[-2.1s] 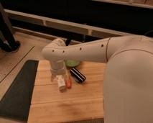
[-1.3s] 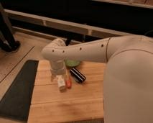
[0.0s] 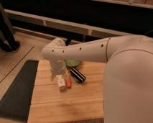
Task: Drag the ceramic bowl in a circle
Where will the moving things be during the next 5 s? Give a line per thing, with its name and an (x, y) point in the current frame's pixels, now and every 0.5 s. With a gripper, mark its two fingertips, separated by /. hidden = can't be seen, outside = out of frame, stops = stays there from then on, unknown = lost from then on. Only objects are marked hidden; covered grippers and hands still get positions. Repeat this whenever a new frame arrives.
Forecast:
robot's right gripper: (53, 80)/(68, 79) (62, 60)/(75, 57) (69, 46)/(83, 42) (75, 49)/(87, 45) (75, 50)/(87, 46) (75, 52)/(87, 49) (77, 53)/(88, 51) (78, 57)/(88, 55) (75, 62)/(85, 60) (77, 63)/(83, 62) (81, 62)/(82, 62)

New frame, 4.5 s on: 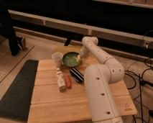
green ceramic bowl: (72, 60) (75, 61) (78, 62) (79, 62) (75, 62) (76, 62) (82, 62) (82, 61) (76, 60) (75, 61) (77, 62)
robot's right gripper: (77, 63)/(83, 62) (81, 62)/(82, 62) (86, 59)/(87, 59) (89, 60)/(90, 59) (83, 58)/(83, 58) (82, 58)/(83, 57) (91, 58)/(91, 58) (90, 56)/(90, 56) (83, 55)/(83, 55) (82, 55)/(83, 55) (87, 57)/(87, 57)

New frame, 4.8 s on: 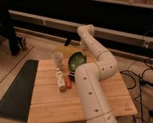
green ceramic bowl: (77, 62) (77, 61) (77, 60) (77, 58) (71, 61) (77, 63) (80, 64) (76, 64) (76, 64) (74, 66) (74, 66)
robot's right gripper: (84, 56)/(85, 56) (92, 57)/(92, 56) (91, 54)/(92, 54) (85, 54)/(85, 54) (79, 56)/(79, 56) (85, 59)/(86, 59) (89, 59)/(89, 58) (83, 59)/(84, 58) (81, 61)/(89, 58) (77, 64)/(87, 61) (76, 59)/(87, 56)

